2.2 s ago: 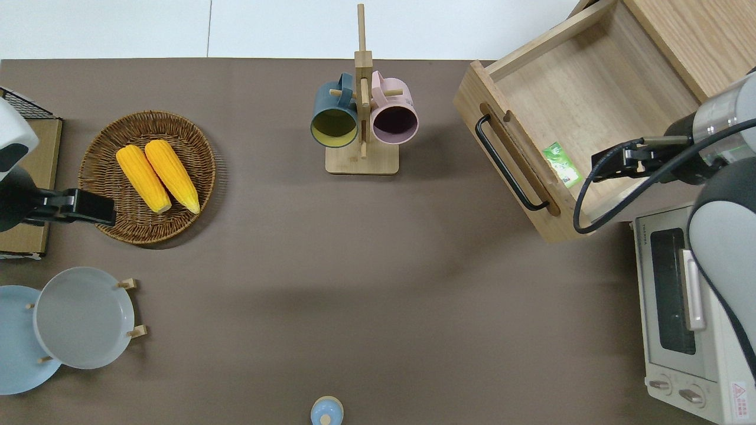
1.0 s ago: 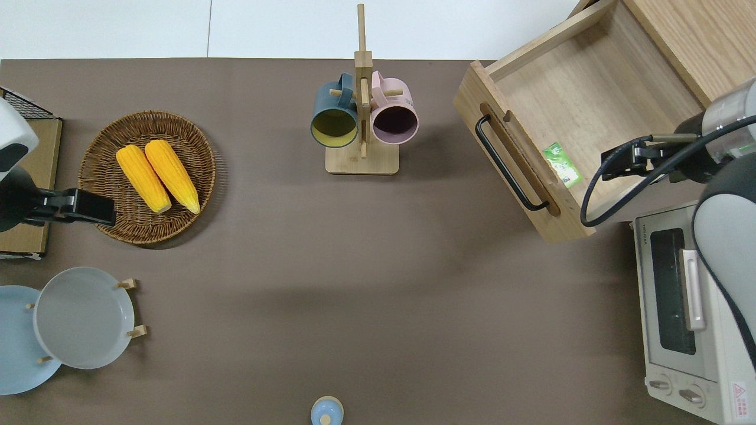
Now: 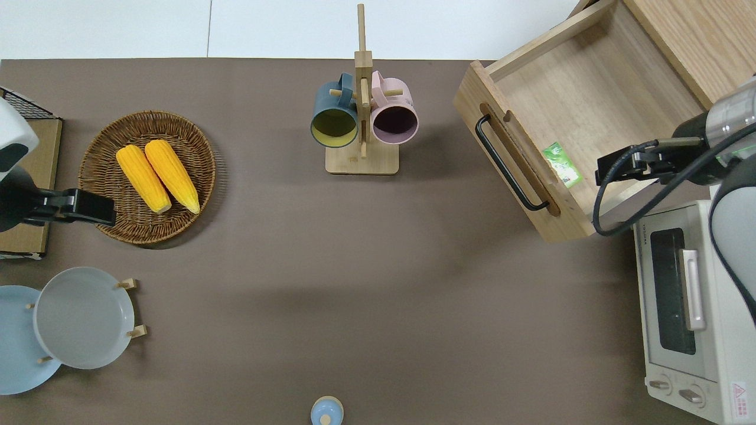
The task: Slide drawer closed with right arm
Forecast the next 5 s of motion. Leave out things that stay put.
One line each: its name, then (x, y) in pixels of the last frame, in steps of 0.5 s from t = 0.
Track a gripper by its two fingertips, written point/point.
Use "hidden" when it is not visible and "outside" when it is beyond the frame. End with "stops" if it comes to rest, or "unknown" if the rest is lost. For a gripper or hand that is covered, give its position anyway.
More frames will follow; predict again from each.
right gripper: (598, 161)/(598, 181) (613, 163)/(614, 184) (627, 165)/(630, 186) (638, 162)/(639, 182) (632, 157)/(634, 177) (565, 157)/(567, 176) (493, 157)/(496, 176) (463, 163)/(468, 181) (452, 169)/(460, 189) (453, 163)/(463, 184) (460, 155)/(469, 174)

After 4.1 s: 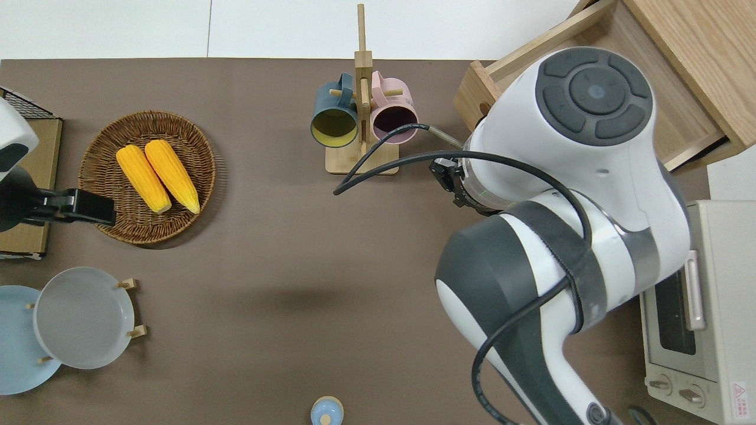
wooden drawer with black handle: (579, 120) (579, 120) (579, 120) (584, 117) (601, 107) (617, 97) (631, 87) (646, 78) (660, 69) (674, 60) (683, 54)
right gripper: (449, 170)/(458, 191) (455, 161)/(464, 182) (461, 152)/(471, 172) (473, 142)/(482, 161) (494, 130)/(503, 149) (515, 119)/(523, 138) (533, 110)/(540, 130) (553, 104)/(557, 125) (574, 98)/(574, 120) (595, 93)/(591, 116) (601, 92)/(594, 114)

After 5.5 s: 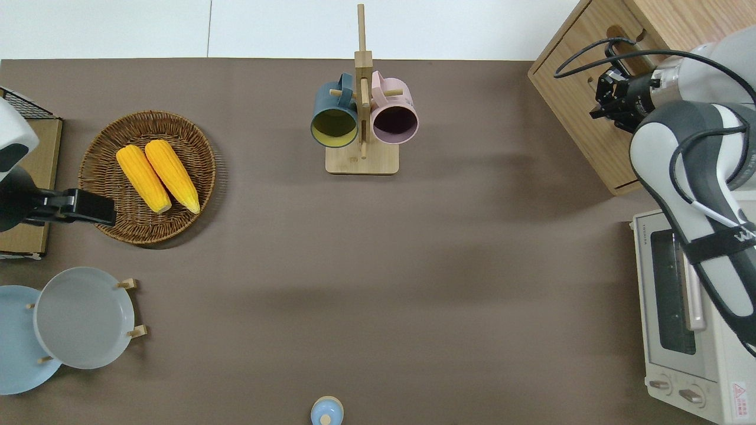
right gripper: (602, 92)/(594, 114) (589, 93)/(581, 116) (560, 137)/(565, 160) (597, 157)/(603, 177) (612, 161)/(616, 179) (604, 161)/(608, 180) (591, 162)/(594, 180) (588, 161)/(590, 181) stops

